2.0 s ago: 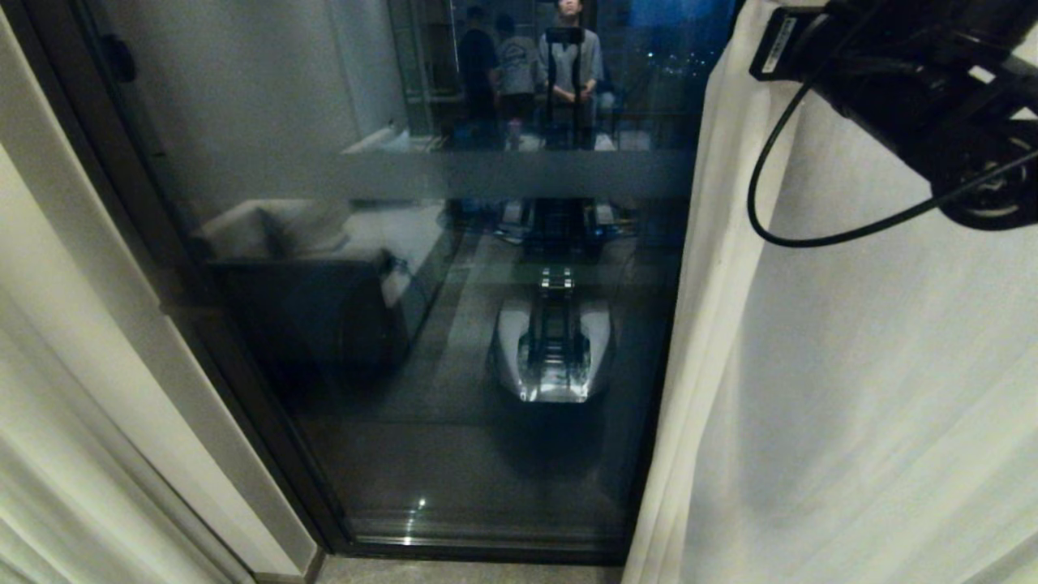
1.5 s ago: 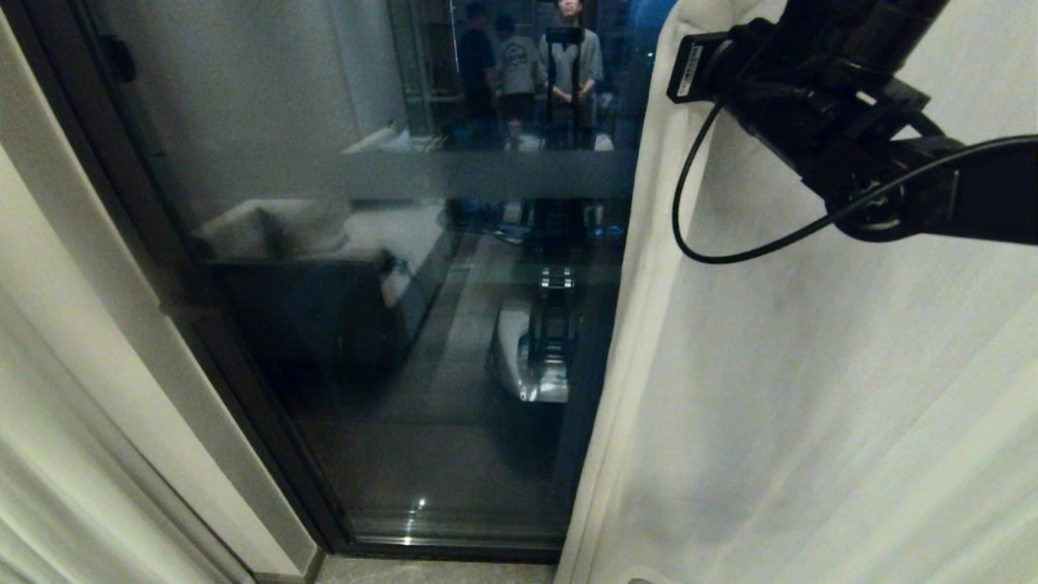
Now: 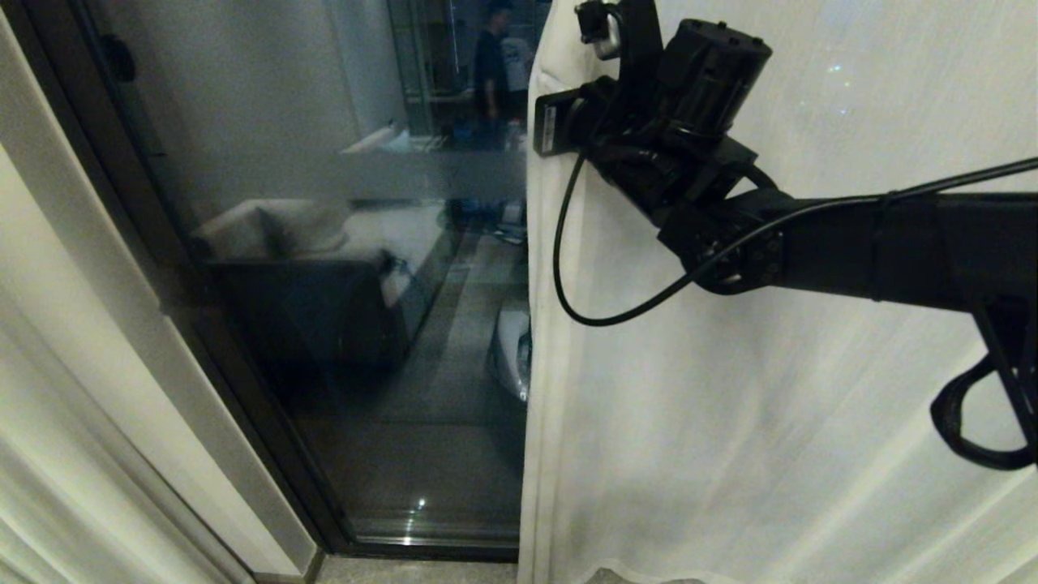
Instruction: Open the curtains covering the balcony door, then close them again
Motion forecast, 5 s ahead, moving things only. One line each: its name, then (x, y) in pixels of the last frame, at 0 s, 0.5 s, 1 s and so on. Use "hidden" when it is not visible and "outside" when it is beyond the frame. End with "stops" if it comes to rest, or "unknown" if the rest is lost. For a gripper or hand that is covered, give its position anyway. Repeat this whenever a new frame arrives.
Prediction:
white sheer curtain: (787, 292) (784, 293) (782, 294) (797, 296) (815, 298) (833, 300) (848, 306) (869, 315) (881, 315) (884, 316) (875, 315)
robot's right gripper: (551, 88) (531, 97) (555, 85) (622, 60) (667, 53) (677, 46) (713, 79) (818, 141) (911, 188) (975, 216) outside

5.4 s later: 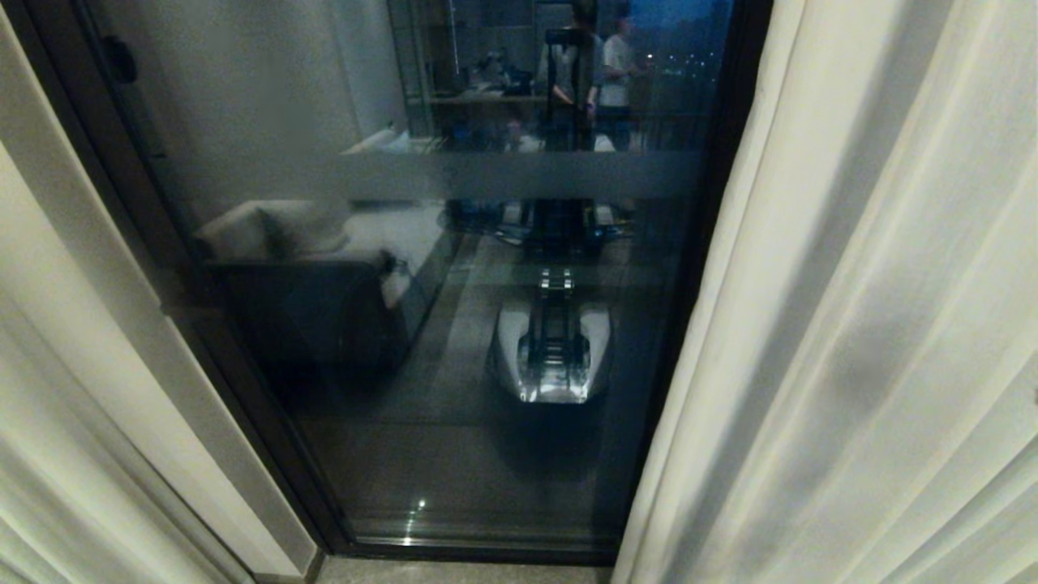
white sheer curtain: (868, 315) (865, 315) (869, 315) (873, 315) (874, 315) (876, 315) (873, 315) (871, 315) (870, 315) (883, 326) (907, 345)
white sheer curtain: (78, 474) (78, 474) (78, 474) (78, 474) (78, 474) (78, 474) (78, 474) (78, 474) (78, 474) (83, 465) (90, 451)
robot's right gripper: outside (782, 369) outside stops

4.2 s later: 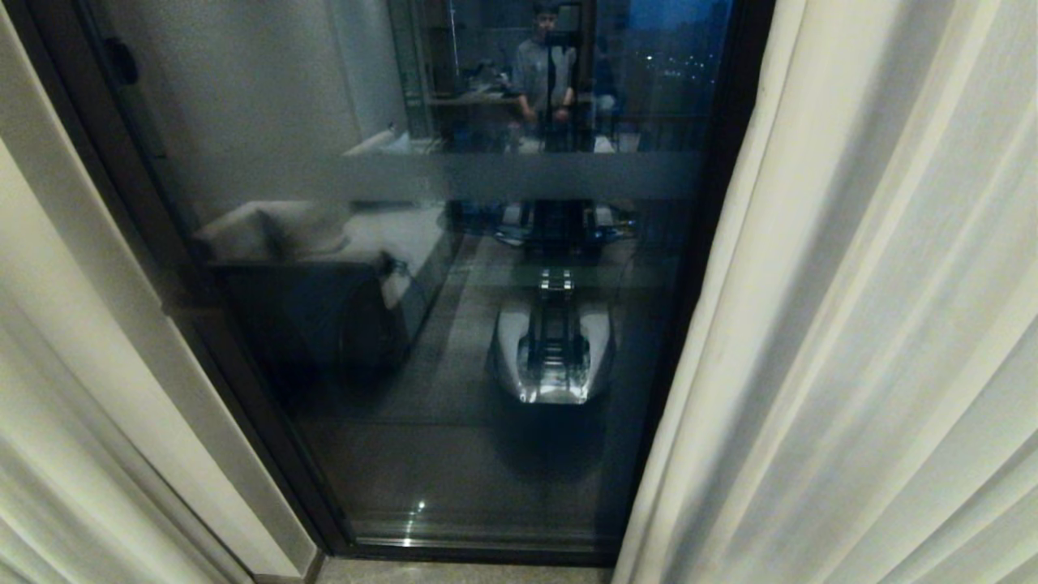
white sheer curtain: (869, 315) (893, 334) (915, 356) (927, 394) (939, 432) (947, 457) stops
white sheer curtain: (78, 474) (86, 460) (94, 445) (103, 421) (112, 398) (118, 383) stops

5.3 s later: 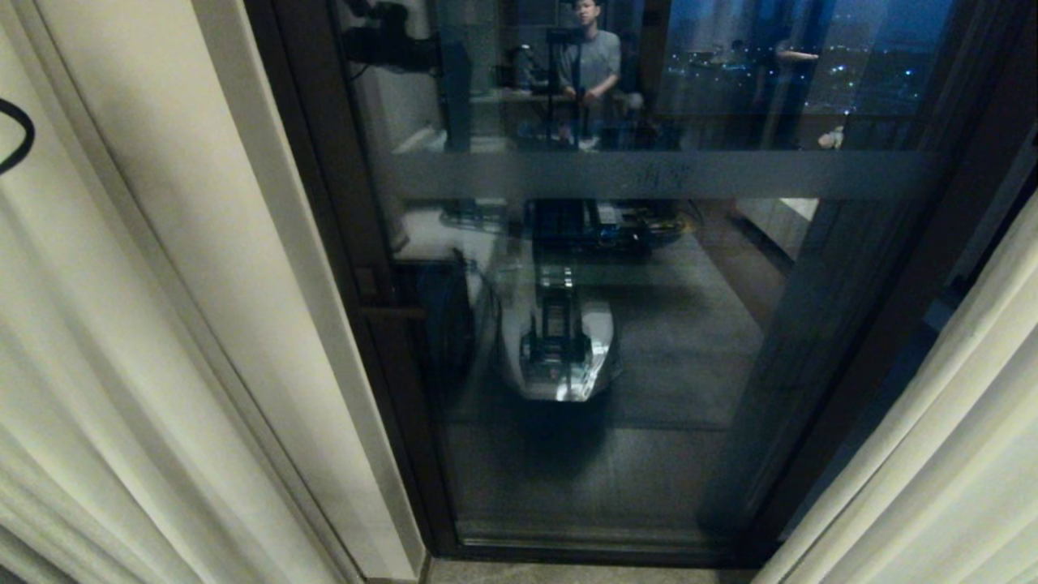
white sheer curtain: (118, 383) (118, 383) (118, 383) (118, 383) (118, 383) (118, 381) (119, 376) (123, 367) (129, 358) (137, 350) (143, 343)
robot's left gripper: outside outside outside outside outside outside outside (36, 87) (102, 71) (141, 85) (148, 93)

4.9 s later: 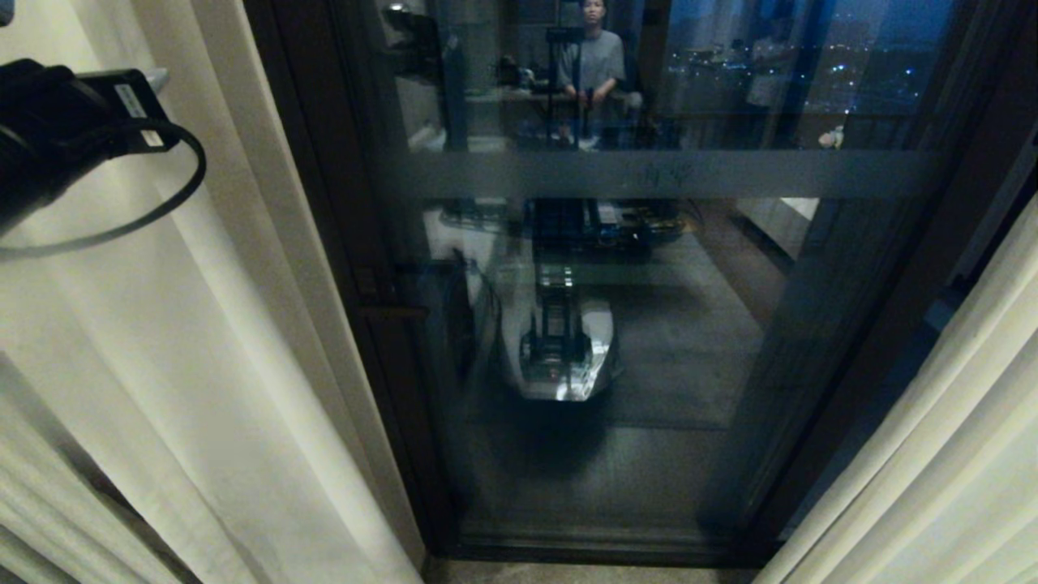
white sheer curtain: (949, 457) (942, 434) (934, 410) (923, 380) (904, 342) (880, 318) (843, 306) (804, 296) (763, 289) (723, 283) (684, 276)
white sheer curtain: (143, 344) (145, 341) (146, 338) (151, 335) (160, 334) (168, 333) stops
robot's left gripper: (145, 93) (158, 93) (172, 95) (179, 102) (194, 110) (202, 115) (205, 120) (206, 121) (213, 120) (217, 121) (217, 128)

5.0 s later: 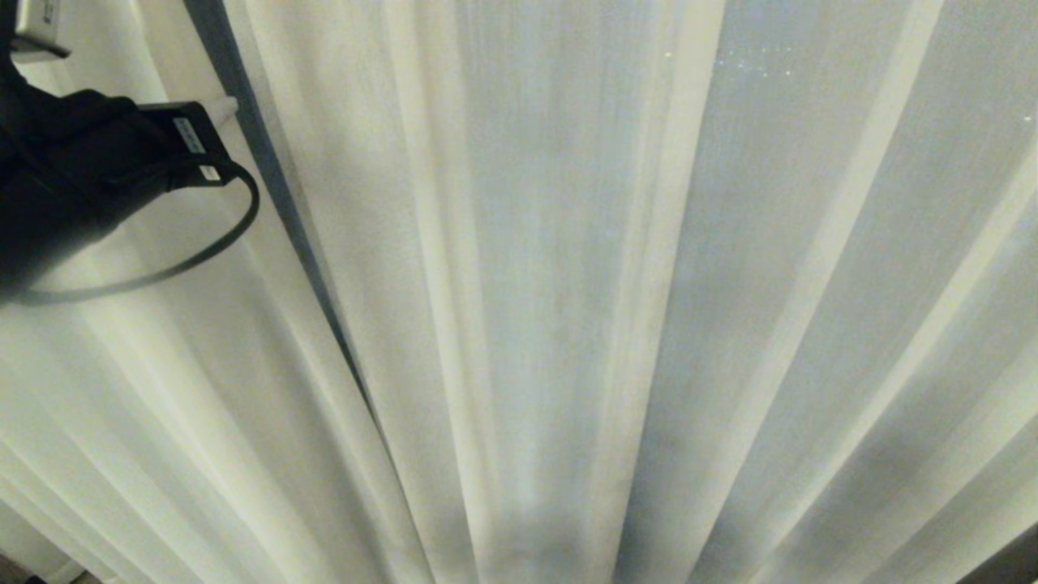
white sheer curtain: (684, 276) (670, 273) stops
white sheer curtain: (169, 331) (169, 331) (175, 331) (175, 334) (160, 339) (160, 334) (191, 322) (234, 309) (277, 296) (298, 291) (311, 289)
robot's left gripper: (217, 128) (215, 128) (215, 129) (211, 123) (141, 55) outside outside outside outside outside outside

